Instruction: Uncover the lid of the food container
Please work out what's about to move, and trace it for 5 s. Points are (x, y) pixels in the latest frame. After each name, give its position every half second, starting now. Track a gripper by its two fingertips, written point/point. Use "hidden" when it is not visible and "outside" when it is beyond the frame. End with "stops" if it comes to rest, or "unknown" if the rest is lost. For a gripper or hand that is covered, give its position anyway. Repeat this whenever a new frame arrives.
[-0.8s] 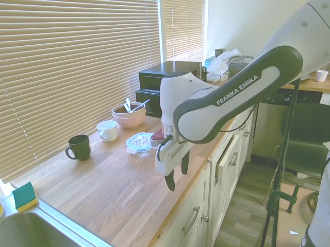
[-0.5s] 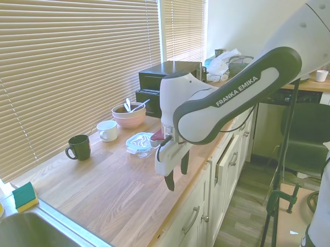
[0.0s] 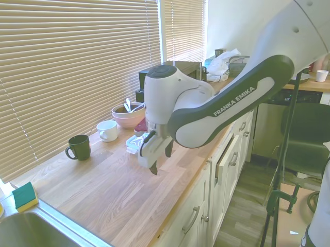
robot gripper: (156, 174)/(169, 157) (149, 171)/(159, 152) (143, 167)/(150, 148) (136, 163)/(141, 143) (135, 158)/(139, 140) (136, 156)/(138, 141) (136, 152)/(137, 144) (135, 149)/(136, 147) (135, 145)/(136, 143) (135, 130)/(135, 128) (139, 114)/(140, 112)

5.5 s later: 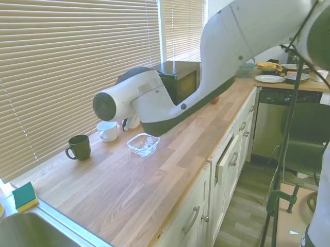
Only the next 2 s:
clear container lid with teal rim: hidden (129, 134) (121, 160) (133, 171) (143, 183)
robot gripper: (145, 97)/(146, 96) (123, 123)/(125, 122) (119, 144)/(122, 143) (135, 153)/(139, 152) (157, 170)/(159, 168)

